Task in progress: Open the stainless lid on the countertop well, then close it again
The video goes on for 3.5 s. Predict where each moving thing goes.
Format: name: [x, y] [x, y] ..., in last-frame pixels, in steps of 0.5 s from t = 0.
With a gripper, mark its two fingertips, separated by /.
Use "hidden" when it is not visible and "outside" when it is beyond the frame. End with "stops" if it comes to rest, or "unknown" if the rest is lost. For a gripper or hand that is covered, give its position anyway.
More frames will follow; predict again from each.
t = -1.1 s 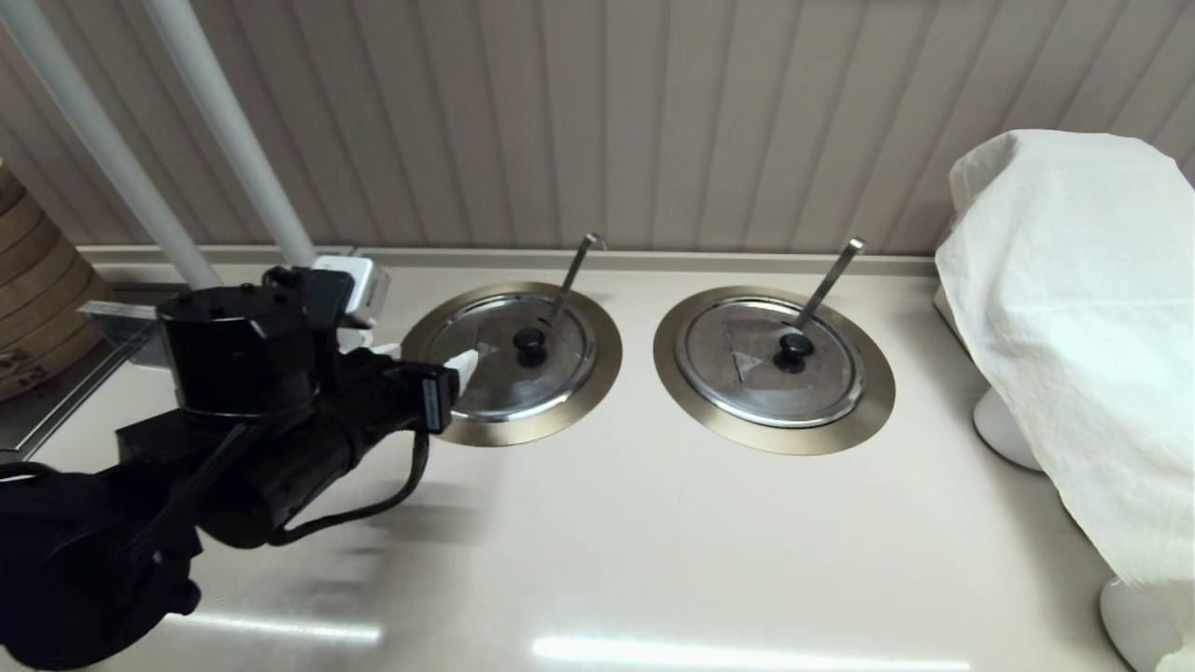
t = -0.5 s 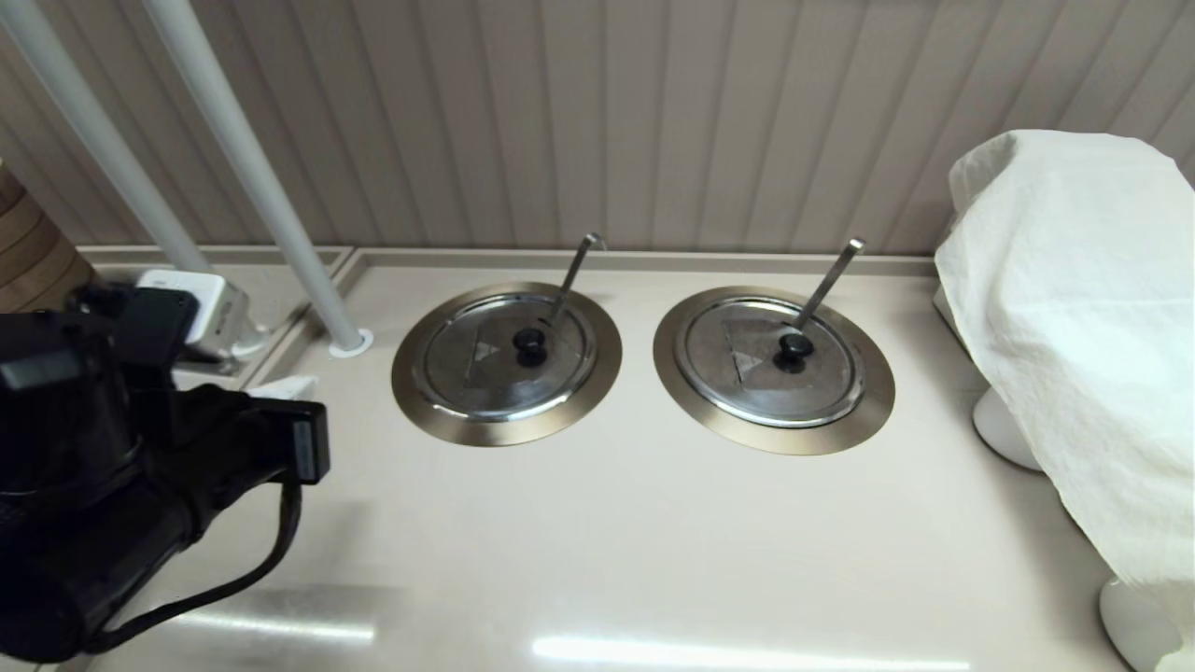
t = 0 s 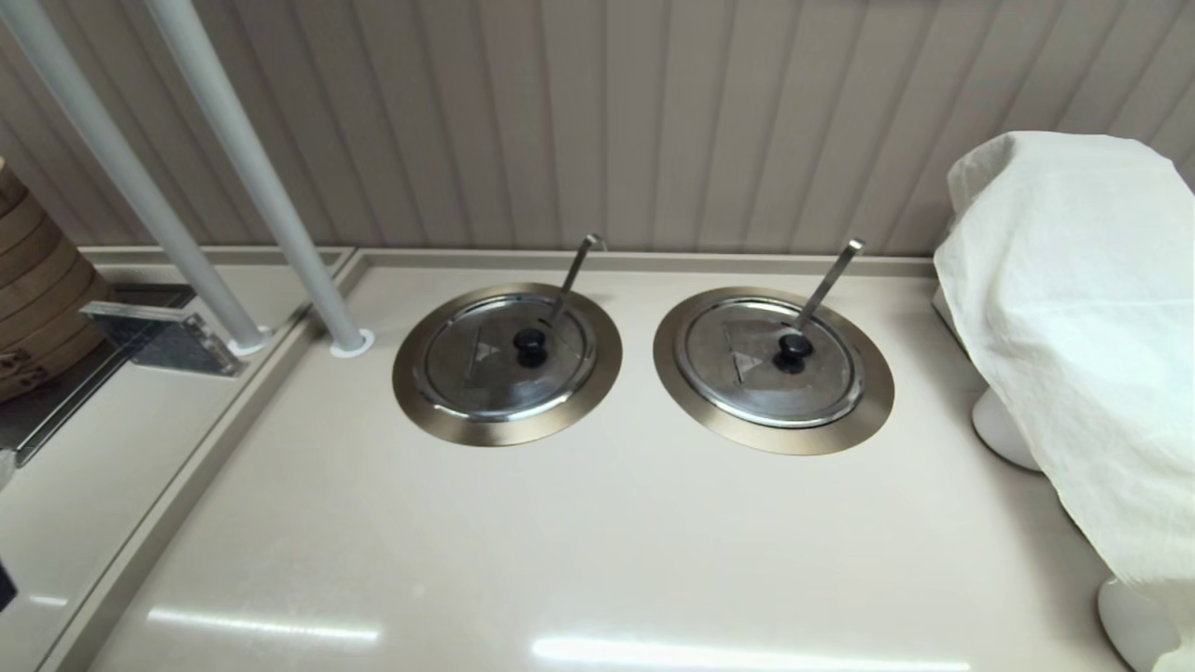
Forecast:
robot's left gripper: outside/[1, 457] outside outside outside outside outside stops

